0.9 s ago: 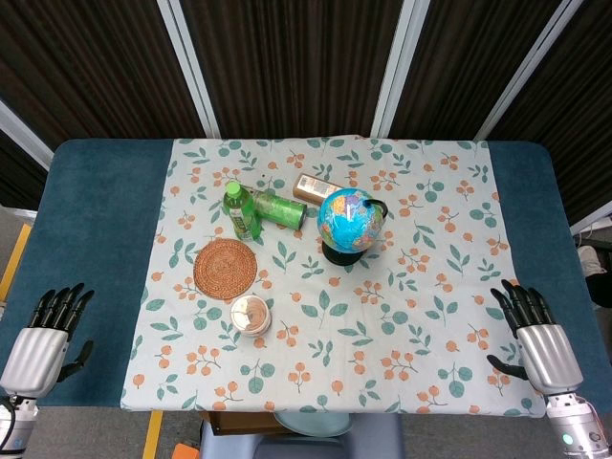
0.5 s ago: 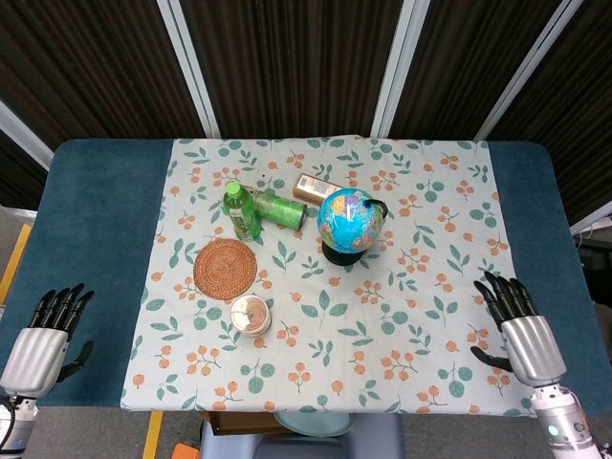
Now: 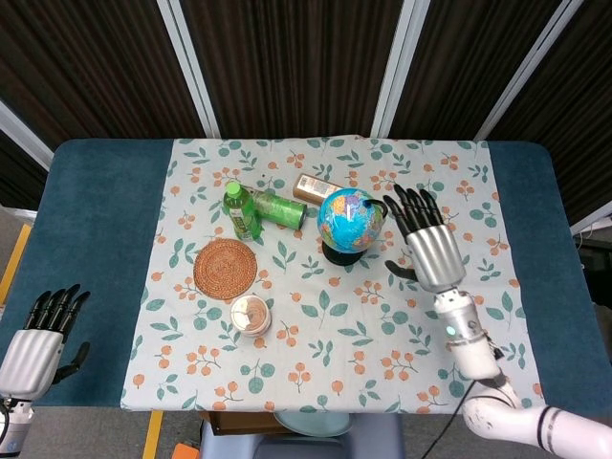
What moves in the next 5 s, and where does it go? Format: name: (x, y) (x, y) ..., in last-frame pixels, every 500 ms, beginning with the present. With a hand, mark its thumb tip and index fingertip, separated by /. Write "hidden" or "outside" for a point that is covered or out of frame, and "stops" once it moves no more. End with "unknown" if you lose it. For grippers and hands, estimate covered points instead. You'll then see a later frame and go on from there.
right robot hand: (386, 262)/(384, 196) (354, 250)/(349, 185) (363, 242)/(359, 177) (383, 234)/(381, 171) (380, 258)/(372, 195) (349, 256)/(338, 192) (348, 250)/(338, 186) (359, 245)/(350, 181) (373, 238)/(365, 176) (382, 229)/(377, 168) (411, 275)/(405, 213)

